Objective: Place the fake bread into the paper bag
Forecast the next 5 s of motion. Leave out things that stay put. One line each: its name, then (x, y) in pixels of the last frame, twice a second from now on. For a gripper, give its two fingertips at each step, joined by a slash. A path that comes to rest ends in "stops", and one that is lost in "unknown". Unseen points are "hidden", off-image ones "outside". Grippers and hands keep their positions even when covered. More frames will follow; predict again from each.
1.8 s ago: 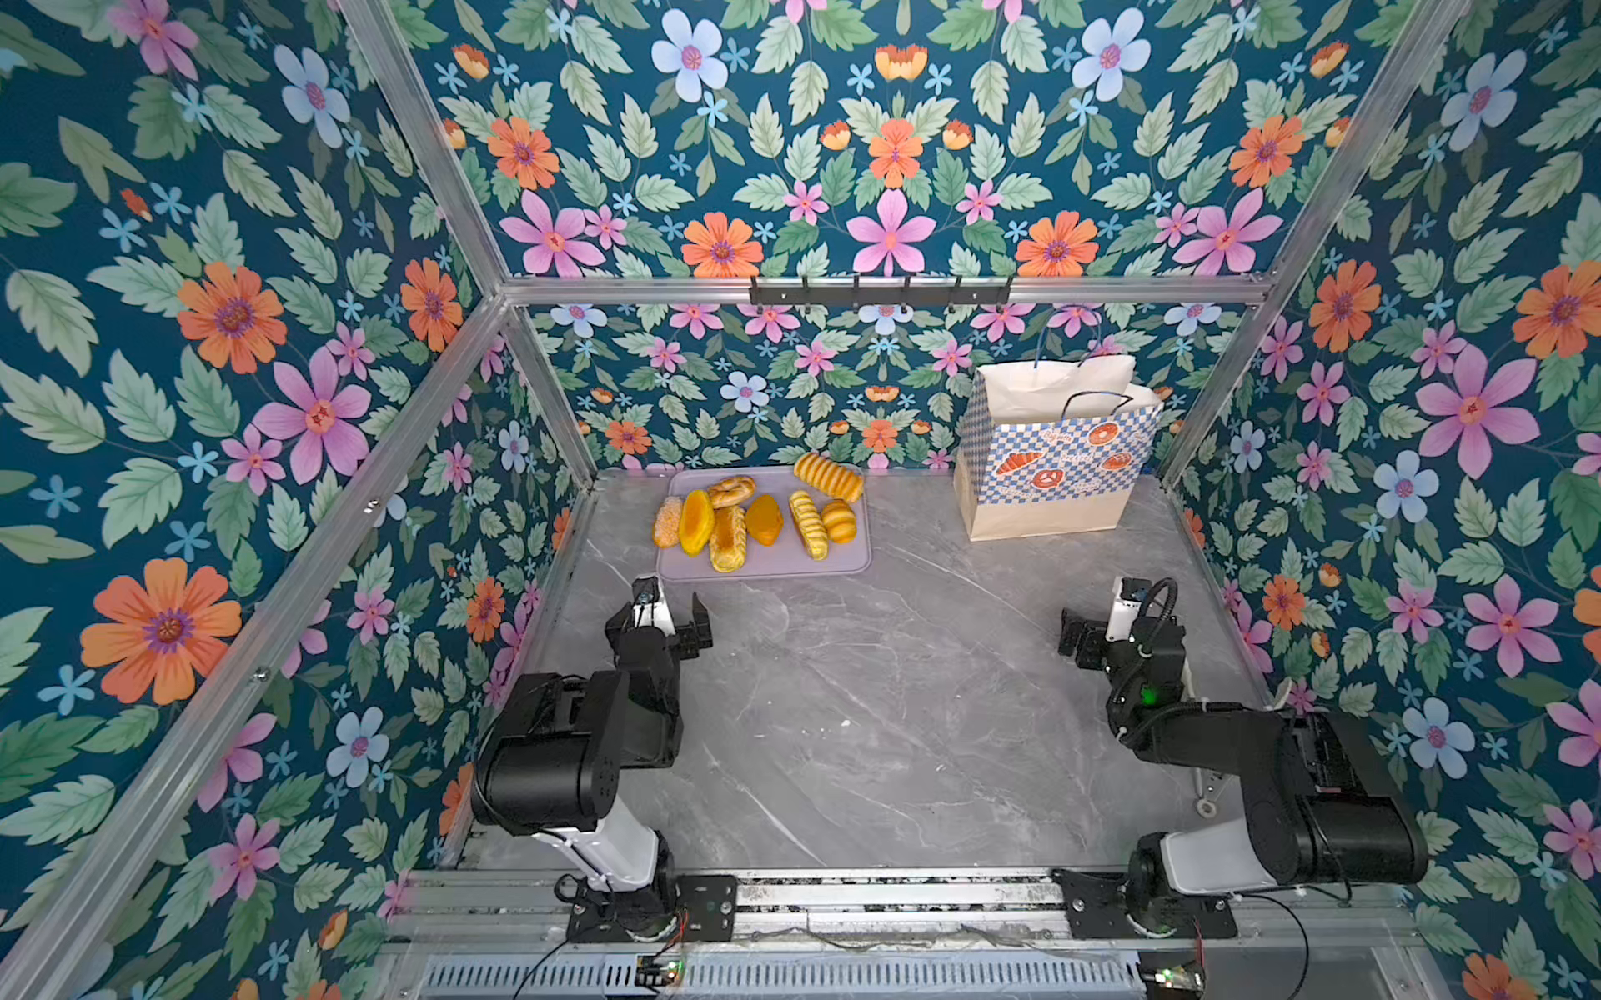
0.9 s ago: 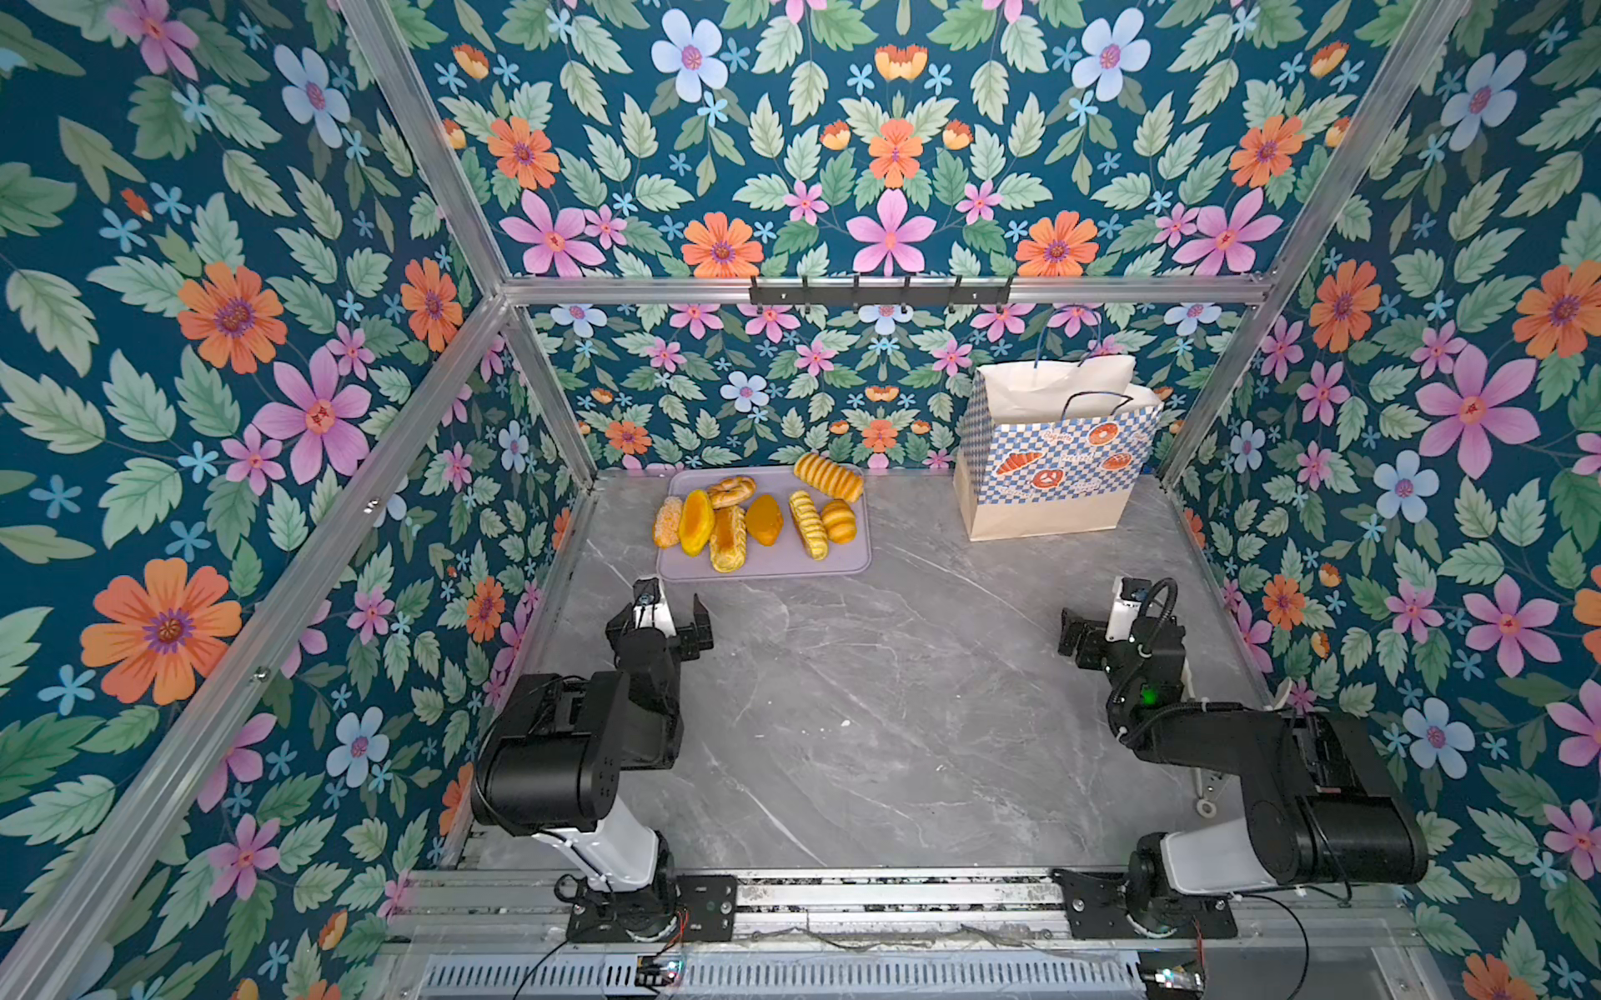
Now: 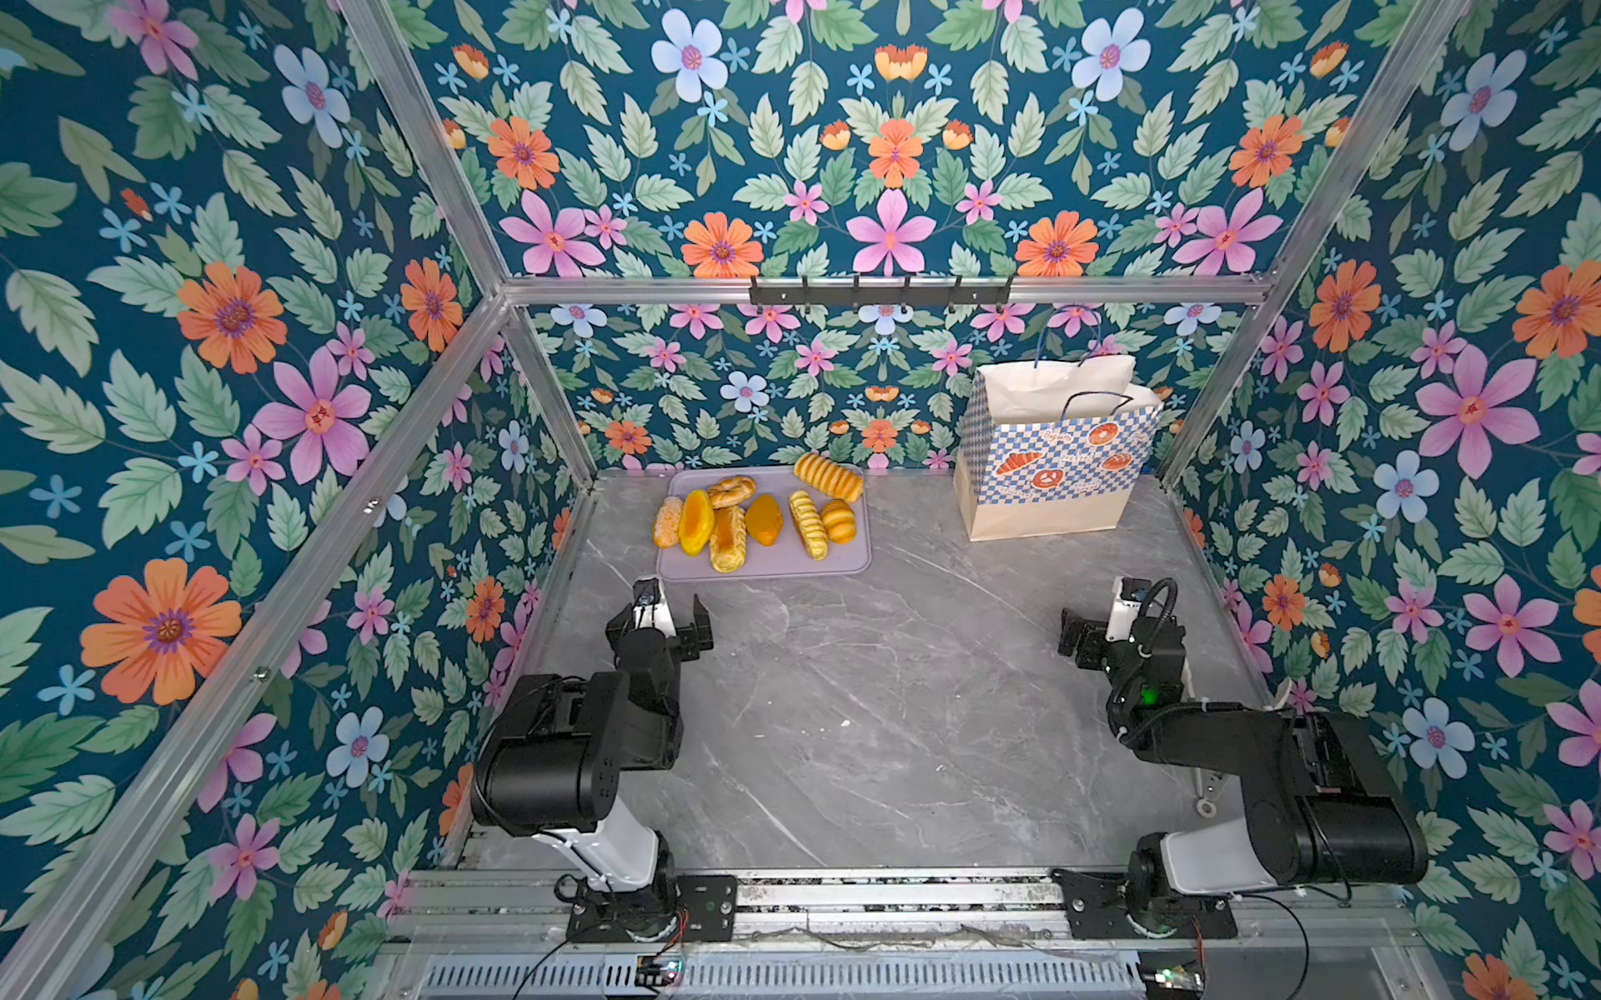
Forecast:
checkered paper bag: (1053, 450) (1053, 450) (1053, 450) (1053, 450) (1053, 450) (1053, 451) (1042, 462) (996, 512) (913, 580) (816, 622) (752, 633)
robot's left gripper: (620, 613)/(682, 604) (577, 574)/(644, 554) (596, 546)/(655, 515) (784, 579)/(836, 568) (801, 581)/(856, 571) (786, 589)/(843, 579) (777, 587)/(835, 576) (756, 574)/(818, 559) (651, 545)/(718, 519) (593, 522)/(671, 497) (570, 532)/(652, 509)
robot's right gripper: (1065, 613)/(1123, 620) (1106, 569)/(1168, 586) (1118, 509)/(1150, 533) (1080, 435)/(1098, 468) (1043, 396)/(1058, 431) (1021, 415)/(1035, 445) (1034, 451)/(1040, 462) (1031, 479)/(1031, 480) (940, 586)/(940, 587) (821, 617)/(821, 617) (771, 628)/(771, 628)

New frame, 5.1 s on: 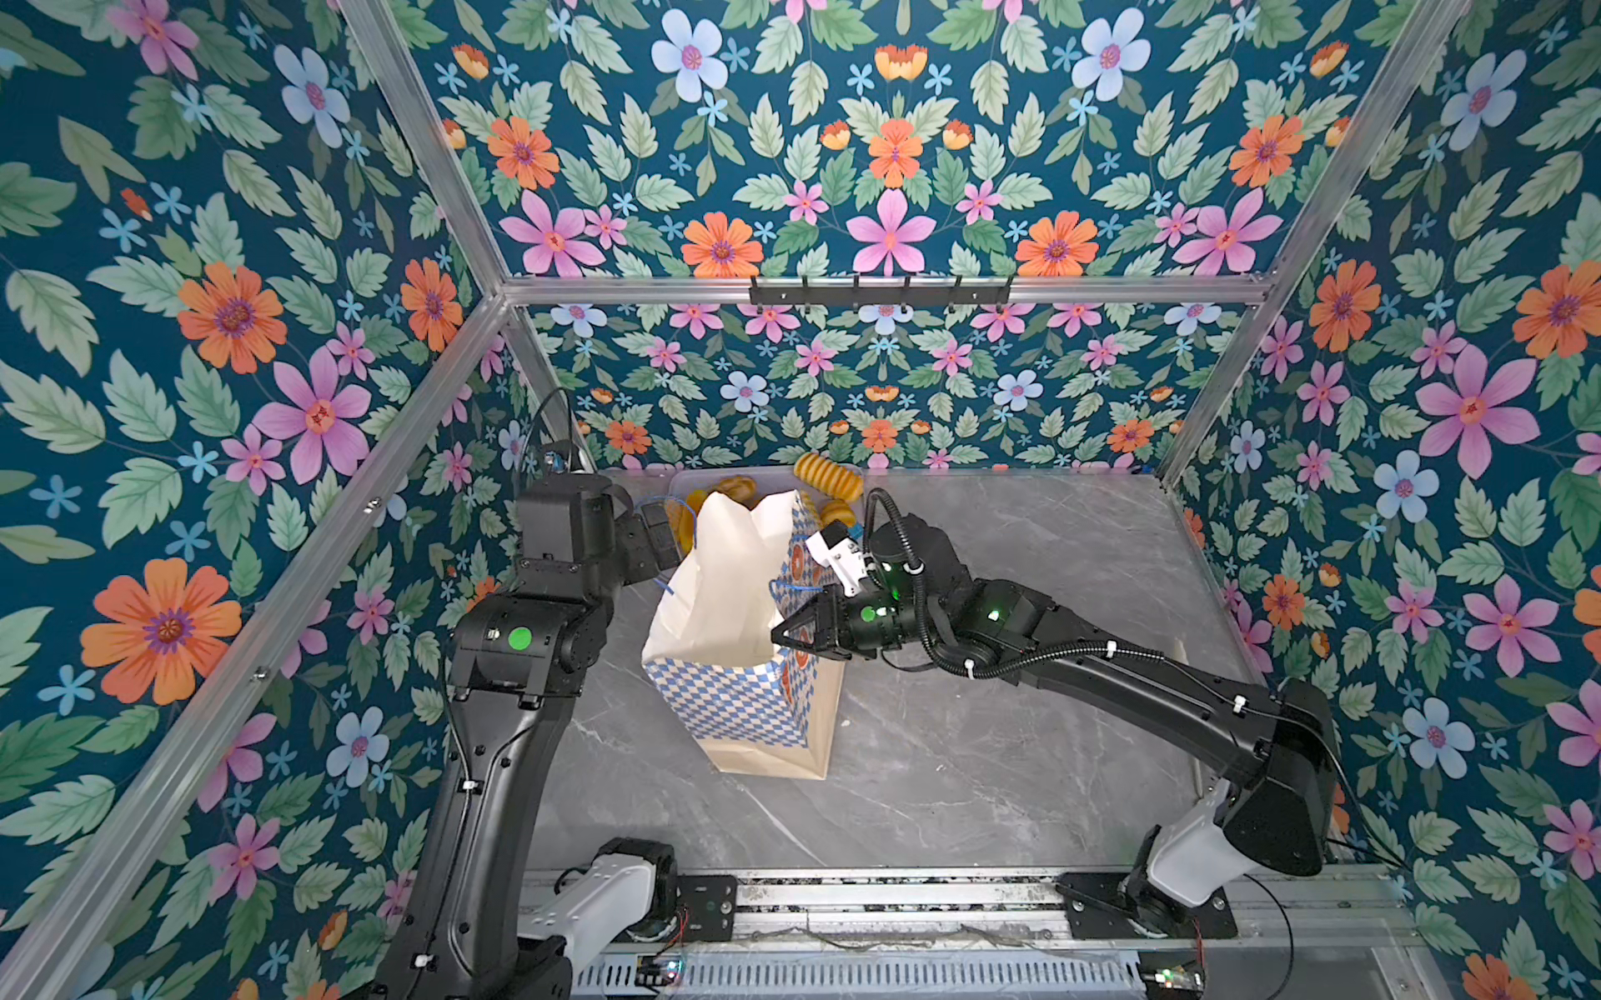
lilac tray: (763, 522) (763, 522) (763, 522) (763, 522) (763, 522) (763, 522) (763, 522) (763, 522) (763, 522) (779, 520) (822, 518)
long ridged yellow bread: hidden (808, 522) (808, 522) (808, 522) (808, 522) (808, 522) (808, 522) (808, 522) (808, 522) (822, 521) (863, 522)
striped spiral bread: (828, 475) (828, 475) (828, 475) (828, 475) (828, 475) (828, 475) (828, 475) (828, 475) (828, 475) (845, 476) (891, 481)
small round striped bun: (838, 520) (838, 520) (838, 520) (838, 520) (838, 520) (838, 520) (838, 520) (838, 520) (838, 520) (852, 522) (893, 527)
orange oval bread: hidden (763, 520) (763, 520) (763, 520) (763, 520) (763, 520) (763, 520) (763, 520) (763, 520) (779, 516) (822, 512)
small croissant: (730, 492) (730, 492) (730, 492) (730, 492) (730, 492) (730, 492) (730, 492) (730, 492) (730, 492) (747, 488) (793, 483)
yellow oval bread: (695, 520) (695, 520) (695, 520) (695, 520) (695, 520) (695, 520) (695, 520) (695, 520) (695, 520) (712, 514) (757, 505)
pale sugared bun: (668, 522) (668, 522) (668, 522) (668, 522) (668, 522) (668, 522) (668, 522) (668, 522) (668, 522) (685, 514) (730, 502)
robot's left gripper: (570, 536)/(653, 514) (570, 539)/(653, 519) (542, 562)/(629, 541) (593, 628)/(668, 610) (629, 625)/(687, 610) (618, 620)/(684, 603) (636, 635)/(694, 623) (635, 627)/(685, 618) stops
robot's right gripper: (774, 635)/(775, 635) (804, 637)/(835, 643) (911, 571)/(933, 576) (922, 550)/(950, 561) (880, 544)/(897, 549) (870, 545)/(887, 550) (870, 546)/(885, 551) (872, 544)/(884, 548) (869, 546)/(879, 550) (878, 550)/(878, 551) (921, 557)/(922, 558)

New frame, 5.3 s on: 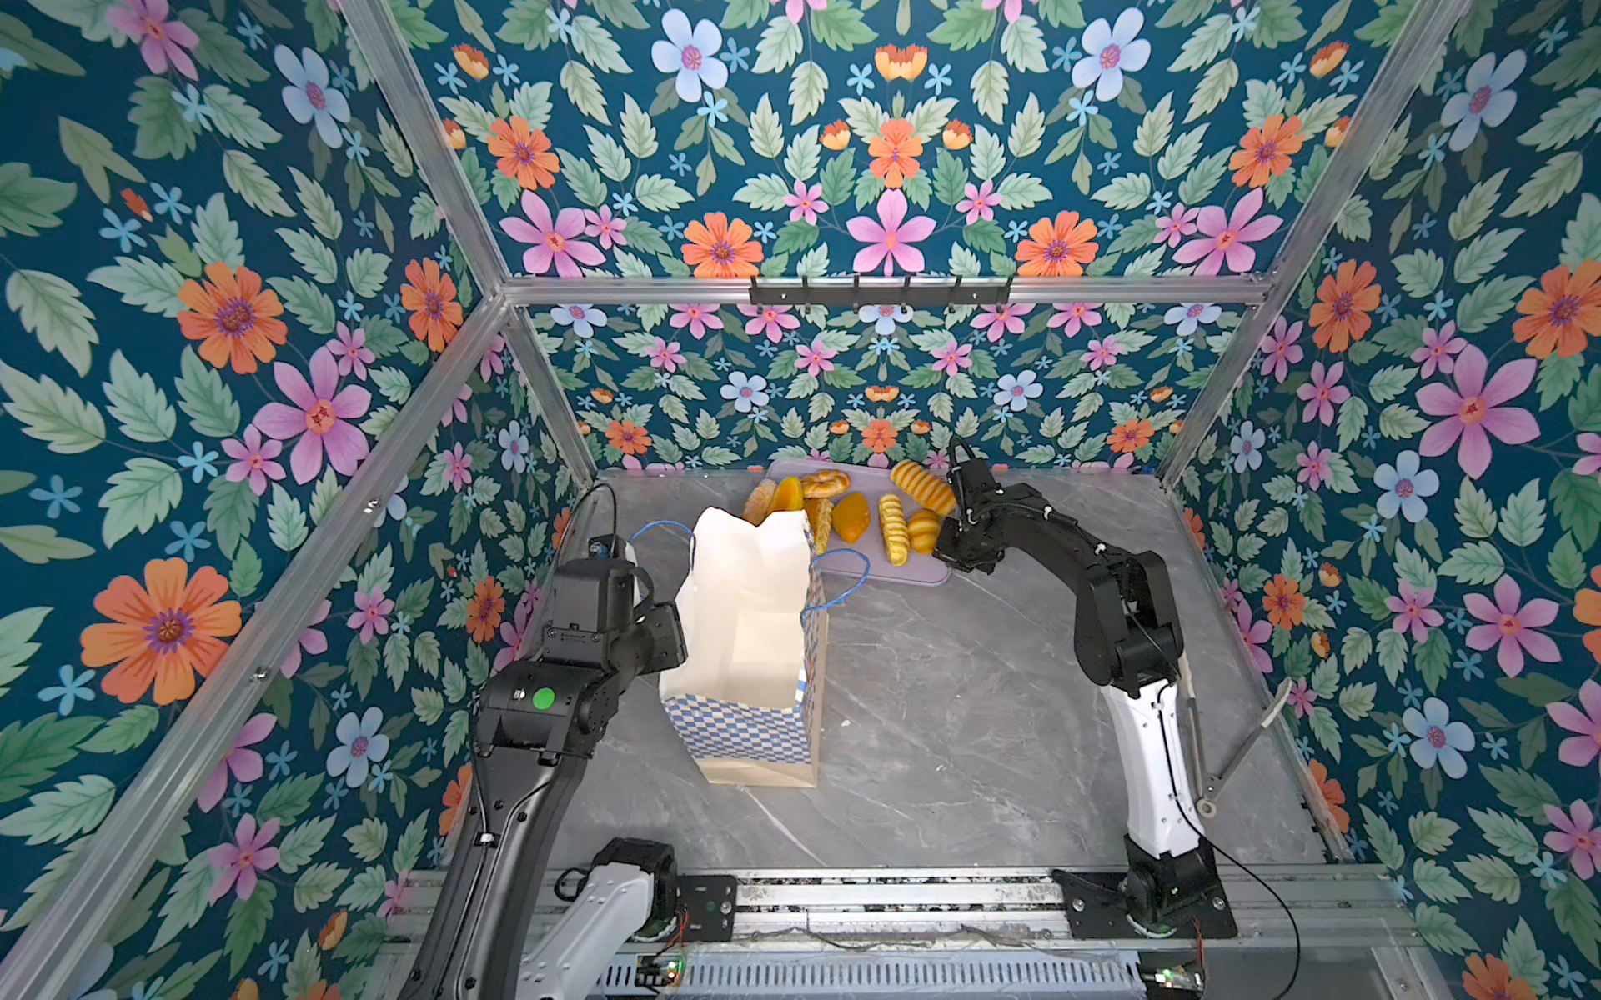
checkered paper bag: (743, 647) (741, 647) (735, 647) (707, 646) (695, 645) (696, 642) (699, 640) (700, 640) (711, 625) stops
lilac tray: (850, 520) (900, 535) (931, 560) (938, 586) (926, 618) (931, 635) stops
long ridged yellow bread: (893, 525) (944, 546) (978, 575) (986, 603) (968, 634) (976, 652) (989, 656) stops
striped spiral bread: (921, 485) (978, 507) (1016, 537) (1025, 562) (1011, 585) (1017, 596) stops
small round striped bun: (923, 530) (977, 551) (1011, 585) (1018, 613) (1011, 641) (1019, 657) stops
orange oval bread: (850, 515) (902, 530) (936, 555) (941, 581) (928, 617) (937, 633) stops
small croissant: (823, 485) (877, 496) (913, 517) (919, 540) (901, 571) (904, 584) stops
oblong golden pastry: (816, 525) (862, 537) (891, 560) (896, 586) (883, 623) (891, 641) stops
yellow oval bread: (785, 505) (836, 515) (868, 532) (872, 559) (855, 598) (861, 612) stops
pale sugared bun: (760, 502) (812, 507) (845, 525) (847, 549) (826, 588) (831, 602) stops
robot's left gripper: (632, 627)/(677, 618) (633, 620)/(676, 612) (646, 620)/(673, 615) (646, 612)/(647, 612) (633, 616)/(634, 616) (634, 611)/(637, 610) (628, 603)/(658, 597) (642, 598)/(659, 595) (654, 580)/(654, 580) (626, 582)/(681, 571) (606, 596)/(682, 579)
robot's right gripper: (953, 561)/(953, 562) (1006, 587)/(1006, 587) (1034, 625)/(1034, 625) (1045, 652)/(1046, 652) (1032, 688)/(1032, 688) (1054, 698)/(1061, 700) (1047, 676)/(1087, 694) (1092, 664)/(1153, 703) (1130, 676)/(1184, 725) (1161, 689)/(1211, 745) (1171, 691)/(1219, 747)

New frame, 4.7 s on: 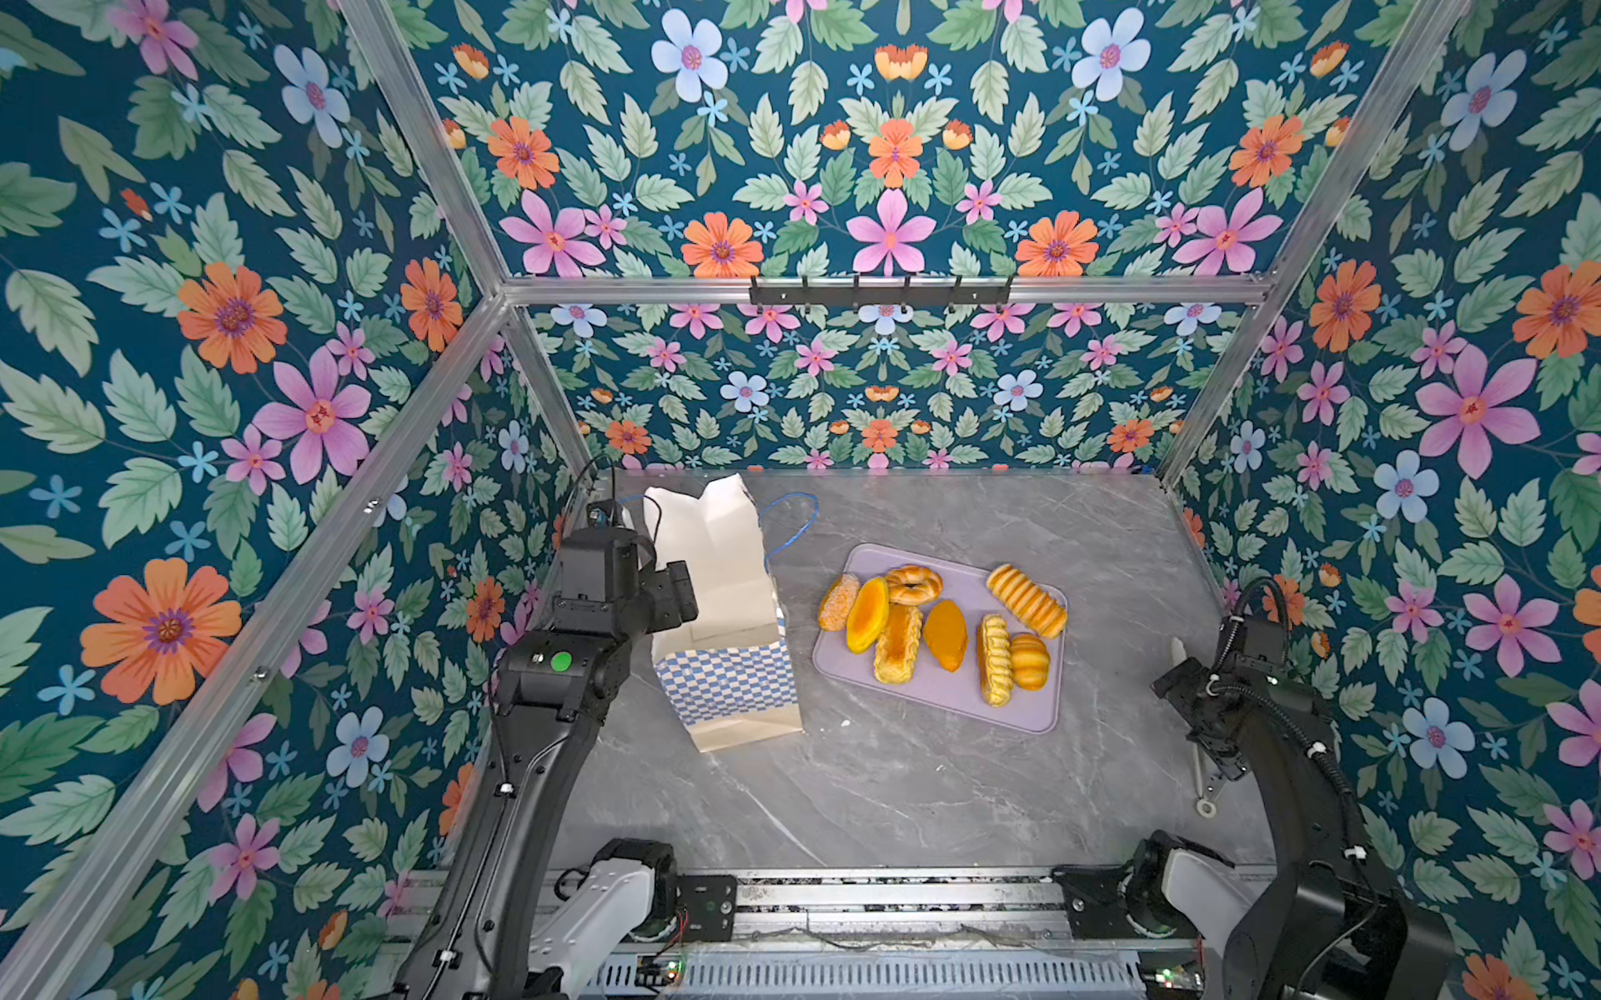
metal tongs with white tips: (1218, 727) (1218, 727) (1193, 716) (1176, 707) (1176, 705) (1176, 705) (1174, 700) (1171, 692) (1186, 647) (1118, 615) (1053, 630)
robot's right gripper: (1169, 695)/(1218, 751) (1164, 688)/(1212, 743) (1134, 672)/(1173, 723) (1129, 644)/(1169, 696) (1128, 721)/(1164, 781) (1118, 699)/(1154, 753) (1125, 701)/(1161, 749) (1128, 701)/(1155, 736) (1140, 666)/(1168, 694) (1084, 630)/(1115, 648) (1003, 648)/(1035, 653)

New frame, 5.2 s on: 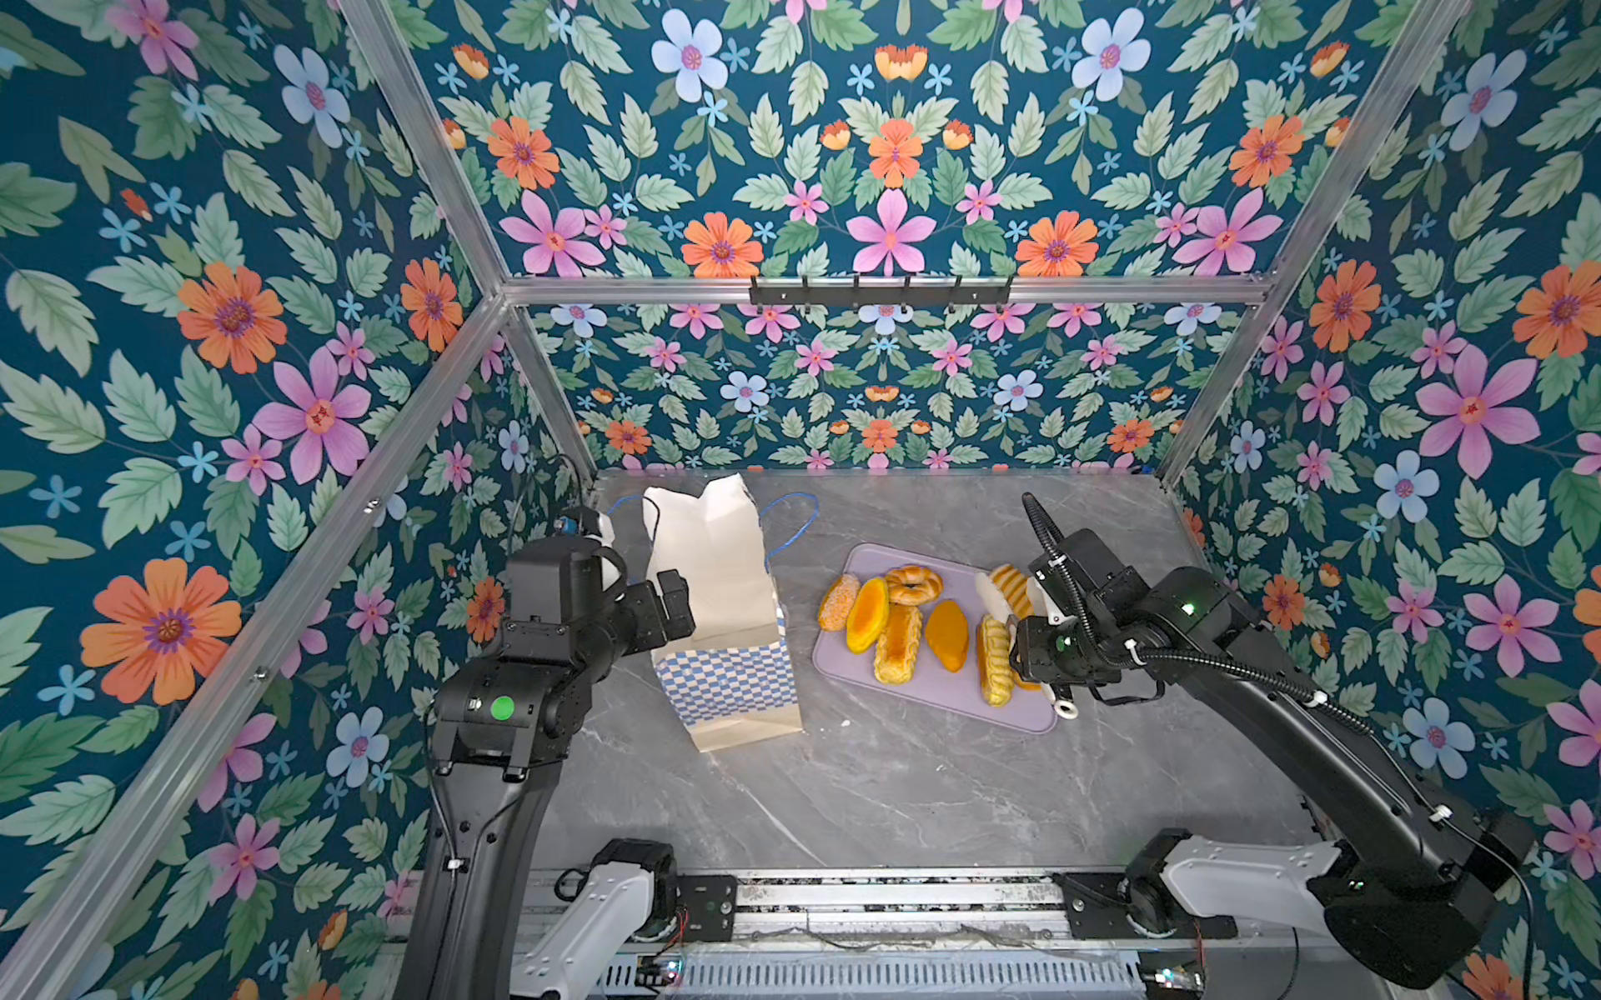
long ridged yellow bread: (996, 657) (996, 657) (996, 657) (996, 657) (996, 657) (996, 657) (996, 657) (995, 657) (979, 631) (937, 582) (894, 533)
metal tongs with white tips: (1031, 635) (1043, 659) (1037, 669) (1032, 677) (1027, 674) (1018, 664) (1015, 657) (1013, 652) (1008, 631) (984, 598) (960, 564)
robot's left gripper: (609, 601)/(686, 582) (621, 640)/(686, 619) (625, 651)/(689, 631) (628, 643)/(692, 625) (623, 655)/(687, 637) (613, 656)/(678, 637) (612, 656)/(676, 637) (614, 650)/(678, 631) (614, 643)/(676, 625) (628, 625)/(668, 613) (643, 624)/(670, 615)
robot's right gripper: (1013, 662)/(1046, 665) (1037, 689)/(1074, 686) (1031, 701)/(1069, 698) (1025, 710)/(1063, 708) (1020, 709)/(1058, 707) (1010, 702)/(1047, 699) (1003, 692)/(1035, 692) (1001, 686)/(1028, 686) (1013, 671)/(1029, 672) (1007, 625)/(1022, 627) (956, 586)/(968, 586)

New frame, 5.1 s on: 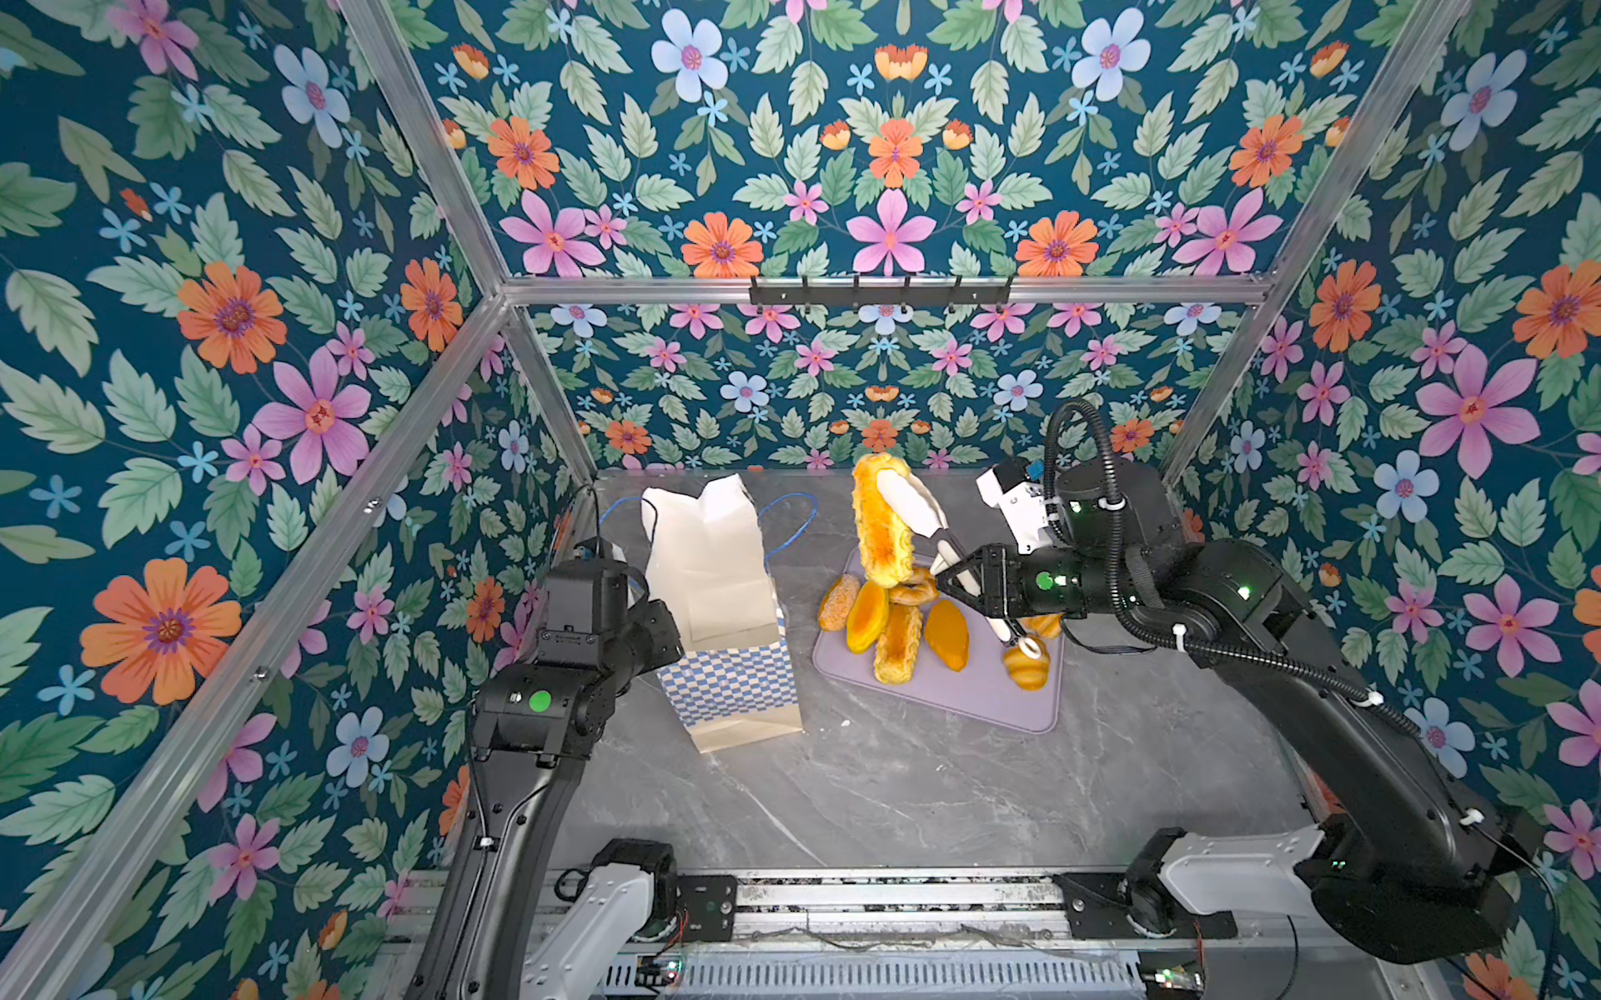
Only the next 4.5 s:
long ridged yellow bread: (883, 520) (778, 526) (710, 537) (718, 561) (723, 614) (717, 648) stops
metal tongs with white tips: (953, 555) (839, 554) (763, 558) (766, 574) (767, 580) (769, 569) (808, 556) (902, 568) (1018, 595) (1028, 628)
robot's right gripper: (936, 580)/(948, 580) (817, 570)/(829, 567) (763, 580)/(778, 575) (768, 604)/(782, 598) (765, 616)/(789, 606) (764, 611)/(790, 600) (794, 587)/(821, 576) (885, 571)/(913, 563) (996, 617)/(1021, 620) (1004, 654)/(1027, 661)

